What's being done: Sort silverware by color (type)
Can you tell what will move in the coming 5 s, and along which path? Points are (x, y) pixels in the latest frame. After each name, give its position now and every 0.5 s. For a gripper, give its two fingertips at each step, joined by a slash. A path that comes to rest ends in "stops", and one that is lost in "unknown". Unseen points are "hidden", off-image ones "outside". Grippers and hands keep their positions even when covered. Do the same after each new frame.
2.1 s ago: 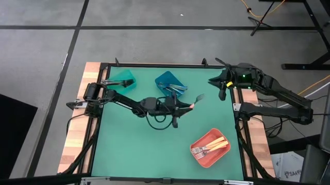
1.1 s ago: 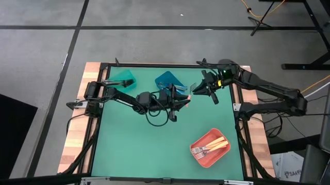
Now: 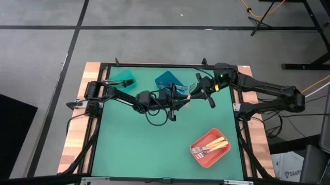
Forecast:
pink-handled fork: (190, 96) (189, 102) (189, 104) (189, 105) (189, 105) (189, 105) (189, 106) (189, 105) (188, 105) (189, 106) (194, 107)
robot's left gripper: (190, 97)/(190, 99) (189, 104)/(189, 107) (189, 106)/(188, 109) (189, 106)/(188, 109) (189, 106)/(189, 109) (189, 106)/(189, 109) (189, 106)/(189, 109) (189, 106)/(189, 109) (190, 107)/(189, 110) (190, 107)/(190, 111) (192, 108)/(190, 113)
robot's right gripper: (189, 98)/(188, 96) (189, 107)/(188, 105) (189, 106)/(188, 105) (188, 105)/(187, 103) (189, 106)/(187, 103) (190, 108)/(188, 105) (185, 115)/(183, 112) (184, 117)/(182, 114) (184, 117)/(183, 116) (185, 117)/(184, 116) (190, 116)/(189, 115)

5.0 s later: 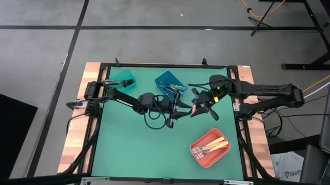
pink-handled fork: (194, 107) (202, 109) (210, 126) (214, 136) (213, 143) (212, 147) (212, 149) (212, 149) (212, 147) stops
robot's left gripper: (192, 108)/(190, 113) (192, 114)/(191, 119) stops
robot's right gripper: (190, 116)/(189, 115) (203, 117)/(202, 116) (213, 130)/(213, 130) (224, 135)/(223, 134) (229, 137)/(229, 136) (231, 136)/(230, 135) (231, 137)/(230, 134) (232, 138)/(229, 133) (234, 137)/(231, 131) (237, 134)/(234, 128) (233, 131)/(230, 126)

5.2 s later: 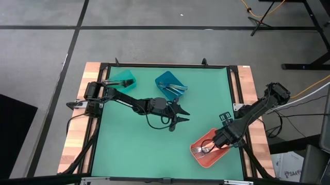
pink-handled fork: hidden hidden hidden (166, 106) (166, 106) (166, 106) (166, 106) (166, 106) (166, 106) (166, 106) (170, 111)
robot's left gripper: (190, 115)/(190, 120) (190, 115)/(190, 120) (181, 104)/(182, 108) (163, 104)/(164, 108) (159, 100)/(161, 104) (159, 103)/(160, 107) (158, 105)/(159, 108) (158, 105)/(159, 108) (158, 105)/(159, 109) (158, 108)/(159, 110) (159, 110)/(160, 112)
robot's right gripper: (232, 132)/(230, 126) (226, 133)/(223, 127) (220, 131)/(217, 125) (212, 130)/(209, 125) (211, 131)/(208, 126) (211, 131)/(208, 126) (211, 131)/(208, 126) (210, 131)/(208, 126) (211, 131)/(208, 126) (214, 127)/(211, 121) (214, 124)/(213, 117)

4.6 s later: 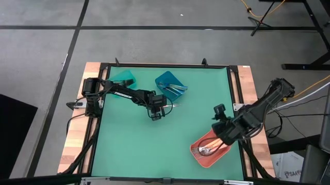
pink-handled fork: (167, 106) (171, 113) (178, 115) (188, 111) (192, 109) (192, 107) (192, 106) (191, 103) (191, 100) (191, 97) (191, 97)
robot's left gripper: (158, 108)/(159, 110) (161, 114)/(161, 115) (171, 120)/(171, 122) (186, 116)/(187, 118) (191, 110)/(191, 112) (192, 105)/(192, 108) (191, 106)/(192, 109) (190, 101)/(191, 103) stops
robot's right gripper: (214, 126)/(212, 120) (213, 125)/(212, 118) (212, 125)/(211, 118) (210, 126)/(209, 119) (205, 122)/(205, 115) (203, 111)/(206, 104) (201, 110)/(204, 104) (191, 112)/(194, 105) (185, 106)/(189, 100) (185, 104)/(189, 98) (184, 102)/(188, 97)

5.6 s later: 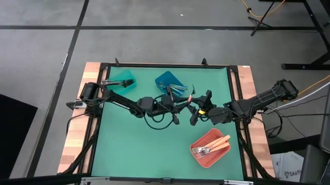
pink-handled fork: (190, 97) (190, 97) (190, 99) (193, 99) (200, 105) (202, 112) (204, 118) (207, 124) (210, 128) (213, 133) (214, 140)
robot's left gripper: (190, 100)/(190, 102) (190, 100)/(190, 102) (190, 99)/(191, 104) (189, 100)/(191, 105) (191, 107)/(191, 113) (173, 104)/(173, 110) (149, 104)/(149, 111) (144, 99)/(144, 106) (137, 95)/(137, 101) (127, 93)/(128, 99) (126, 93)/(127, 99)
robot's right gripper: (184, 102)/(187, 98) (185, 101)/(186, 99) (185, 101)/(186, 100) (190, 101)/(190, 99) (199, 109)/(200, 108) (202, 117)/(203, 116) (206, 126)/(206, 125) (210, 130)/(210, 129) (212, 133)/(212, 132) (222, 138)/(221, 137) (231, 147)/(230, 145)

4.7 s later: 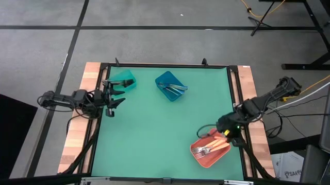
pink-handled fork: (214, 135) (214, 144) (213, 148) stops
robot's right gripper: (227, 141)/(226, 140) (234, 149)/(234, 148) (237, 146)/(237, 145) (238, 147)/(237, 145) (234, 146)/(234, 145) (234, 146)/(234, 145) (233, 146)/(232, 142) (234, 145)/(233, 141) (235, 147)/(234, 142) (227, 145)/(225, 141) (220, 139)/(218, 134)

